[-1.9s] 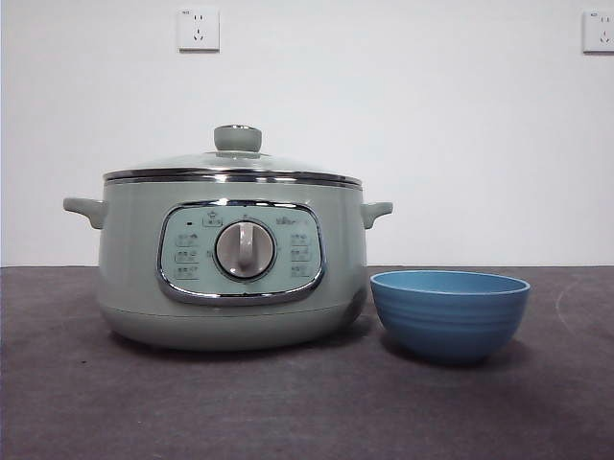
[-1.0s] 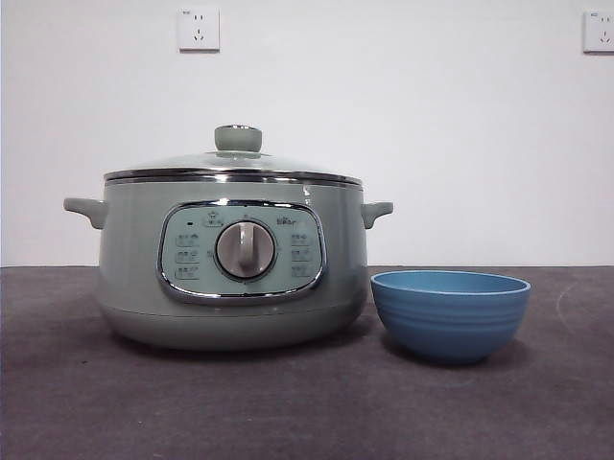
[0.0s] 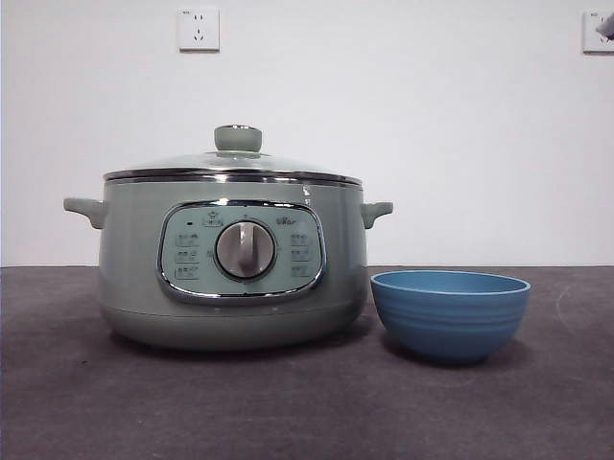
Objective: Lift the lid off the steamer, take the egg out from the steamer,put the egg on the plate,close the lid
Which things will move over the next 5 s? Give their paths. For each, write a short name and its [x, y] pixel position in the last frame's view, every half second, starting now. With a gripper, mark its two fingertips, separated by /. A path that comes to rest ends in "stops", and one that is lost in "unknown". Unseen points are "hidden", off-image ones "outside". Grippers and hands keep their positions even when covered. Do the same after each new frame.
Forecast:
glass steamer lid with green knob: [233, 162] [233, 162] [233, 162] [233, 162] [233, 162] [233, 162] [232, 161] [212, 110] hidden hidden hidden
left gripper: outside outside outside [192, 80]/[248, 49] [206, 116]/[262, 91] [223, 150]/[270, 138] [234, 153]/[266, 148] [221, 91]/[249, 87] outside outside outside
right gripper: outside outside outside outside outside outside outside outside [422, 0]/[461, 40] [299, 49]/[361, 91] [201, 177]/[276, 198]

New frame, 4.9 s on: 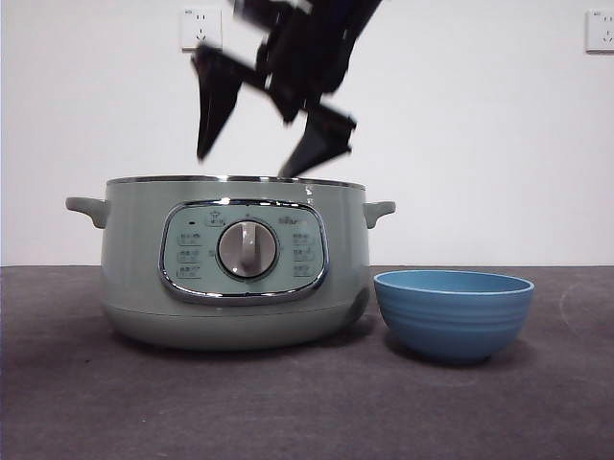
glass steamer lid with green knob: hidden hidden hidden hidden hidden hidden [77, 0] [85, 0] [105, 8] [173, 57] [219, 134]
brown egg: hidden hidden hidden hidden [346, 68] [480, 128] [455, 257] hidden hidden hidden hidden
left gripper: outside outside outside outside outside outside outside outside outside [185, 24]/[214, 17] [226, 113]/[254, 106]
right gripper: [201, 159]/[276, 182] [202, 245]/[273, 257] [220, 251]/[262, 258] [254, 141]/[299, 153] [322, 64]/[370, 75] [455, 130]/[507, 129] [430, 258]/[477, 260] [421, 296]/[469, 298] [413, 264]/[464, 270] [446, 0]/[498, 15] outside

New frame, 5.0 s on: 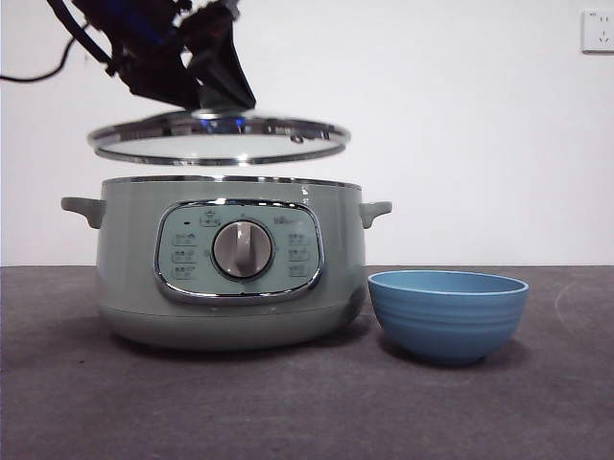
glass steamer lid with green knob: [219, 133] [236, 152] [234, 160] stops
left gripper: [225, 112]/[253, 105] [242, 135]/[270, 130] [242, 151]/[269, 145] [241, 154]/[269, 149] [221, 157]/[283, 150] outside outside outside outside outside outside

